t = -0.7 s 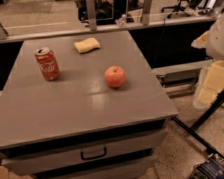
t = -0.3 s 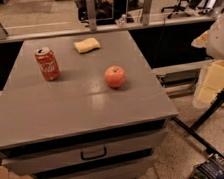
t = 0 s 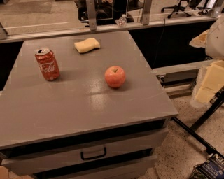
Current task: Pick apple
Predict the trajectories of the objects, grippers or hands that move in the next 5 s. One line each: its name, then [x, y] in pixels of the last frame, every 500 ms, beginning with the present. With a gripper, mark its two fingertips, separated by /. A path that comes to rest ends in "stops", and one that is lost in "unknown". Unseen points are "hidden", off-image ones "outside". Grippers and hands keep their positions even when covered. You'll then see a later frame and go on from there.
robot gripper: [191, 43]/[195, 104] [180, 44]/[180, 101] [170, 44]/[168, 98] [161, 44]/[157, 95] [152, 44]/[147, 92] [148, 49]/[141, 93] [140, 56]/[133, 95] [131, 57]/[126, 95] [123, 60]/[119, 93] [117, 64]/[113, 88] [115, 65]/[112, 84]

